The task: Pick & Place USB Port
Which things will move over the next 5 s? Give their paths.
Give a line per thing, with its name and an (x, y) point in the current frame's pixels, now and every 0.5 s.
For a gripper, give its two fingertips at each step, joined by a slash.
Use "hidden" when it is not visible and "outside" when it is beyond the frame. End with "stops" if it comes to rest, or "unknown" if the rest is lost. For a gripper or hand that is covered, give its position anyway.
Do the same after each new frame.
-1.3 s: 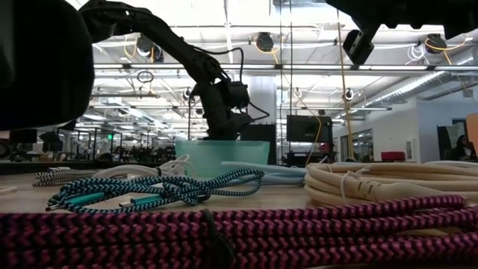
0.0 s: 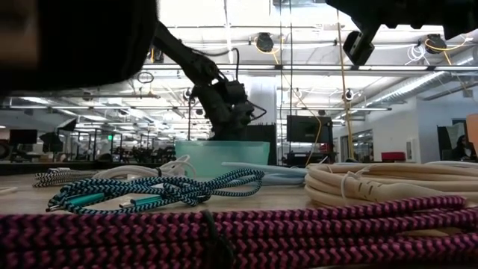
robot's left gripper: (243, 153)/(243, 153) (252, 81)/(252, 81) (259, 38)/(259, 38) (233, 35)/(233, 35) (215, 24)/(215, 24) (186, 37)/(186, 37) (150, 74)/(150, 74) (160, 64)/(160, 63) (157, 66)/(157, 65) stops
robot's right gripper: outside outside outside (327, 13)/(327, 13) (322, 21)/(322, 21) (322, 39)/(322, 39) (317, 46)/(317, 46) outside (309, 33)/(309, 33) (369, 101)/(369, 101) (364, 112)/(364, 112)

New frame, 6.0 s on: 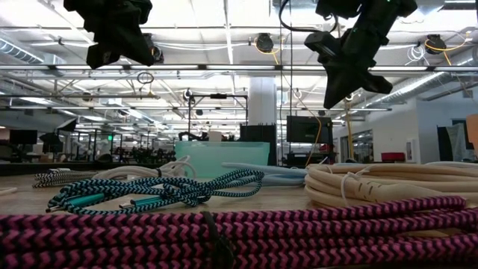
pale blue-white cable: (377, 170) (377, 170) (377, 170) (377, 170) (383, 162) (388, 155) hidden hidden hidden hidden hidden
robot's left gripper: (153, 63)/(153, 62) (153, 63)/(153, 62) (153, 64)/(154, 62) (155, 63)/(155, 62) (149, 61)/(149, 60) (147, 62)/(148, 60) (147, 61)/(148, 59) (144, 60)/(144, 58) (140, 57)/(141, 56) (136, 56)/(137, 54) (135, 55)/(136, 53)
robot's right gripper: (325, 103)/(325, 103) (326, 102)/(326, 102) (334, 108)/(345, 118) (340, 150)/(359, 160) (340, 175)/(353, 180) (351, 140)/(357, 142) (369, 35)/(376, 39) outside outside outside outside

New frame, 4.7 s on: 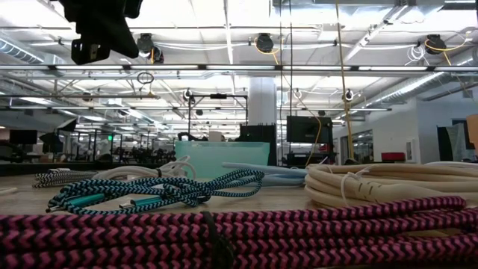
orange plastic bin: (474, 136) (474, 136) (474, 136) (474, 136) (474, 136) (474, 136) (467, 142) (462, 146) stops
robot's left gripper: (136, 55)/(136, 54) (135, 55)/(136, 53) (136, 55)/(136, 53) (137, 56)/(138, 54) (138, 56)/(138, 55) (136, 55)/(136, 54) (132, 59)/(133, 58) (134, 60)/(134, 58) (137, 61)/(137, 60) (138, 60)/(138, 58) (140, 64)/(140, 63)
robot's right gripper: outside outside outside outside outside outside outside outside outside (349, 64)/(350, 65) (301, 86)/(317, 95)

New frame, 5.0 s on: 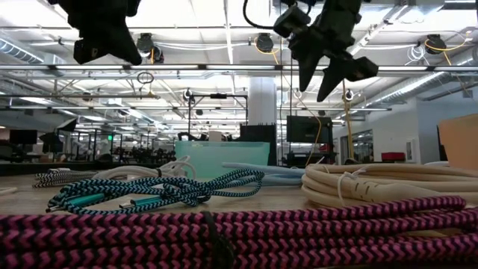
black-and-white braided cable: (76, 178) (76, 178) (80, 178) (81, 179) (83, 172) (169, 89) (210, 115) (223, 138) hidden hidden hidden
teal plastic bin: (222, 159) (222, 159) (222, 159) (222, 159) (222, 159) (222, 159) (222, 159) (222, 159) (228, 159) (255, 160) (255, 160)
robot's left gripper: (140, 64)/(140, 63) (93, 122)/(96, 120) (84, 173)/(102, 172) (89, 173)/(114, 171) (102, 176)/(106, 176) (183, 78)/(183, 77) (213, 112)/(213, 112) (225, 149)/(225, 149) (227, 156)/(227, 156) (247, 158)/(247, 157) (245, 159)/(251, 154)
robot's right gripper: (301, 86)/(317, 95) (300, 80)/(318, 92) (347, 70)/(363, 84) (373, 77)/(383, 87) (372, 78)/(381, 88) (371, 80)/(380, 89) (368, 81)/(377, 90) (373, 81)/(383, 90) stops

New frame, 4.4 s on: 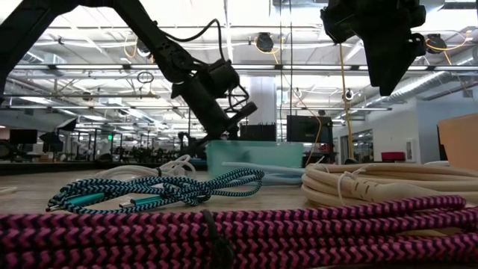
robot's left gripper: (245, 159)/(245, 159) (246, 158)/(250, 155) (240, 139)/(247, 133) (191, 110)/(191, 110) (168, 83)/(168, 83) (135, 103)/(135, 103) (118, 108)/(118, 108) (116, 106)/(116, 106) (113, 106)/(113, 106) (108, 107)/(108, 107) (108, 107)/(108, 107)
robot's right gripper: (374, 80)/(383, 89) (374, 80)/(383, 89) (374, 81)/(383, 90) (300, 86)/(301, 87) (272, 120)/(272, 120) (265, 140)/(265, 140) (263, 140)/(263, 140) (260, 159)/(260, 159) (251, 174)/(251, 174) (238, 171)/(238, 171) (255, 155)/(255, 155)

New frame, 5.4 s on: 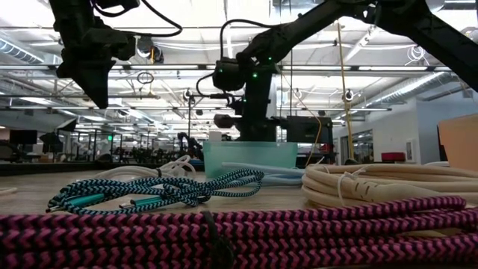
robot's right gripper: (252, 153)/(252, 153) (248, 158)/(248, 158) (241, 161)/(241, 161) (245, 163)/(245, 163) (250, 155)/(250, 155) (256, 158)/(256, 158) (254, 167)/(254, 167) (241, 164)/(241, 164) (225, 164)/(225, 164) (222, 160)/(222, 160) (217, 118)/(217, 118)

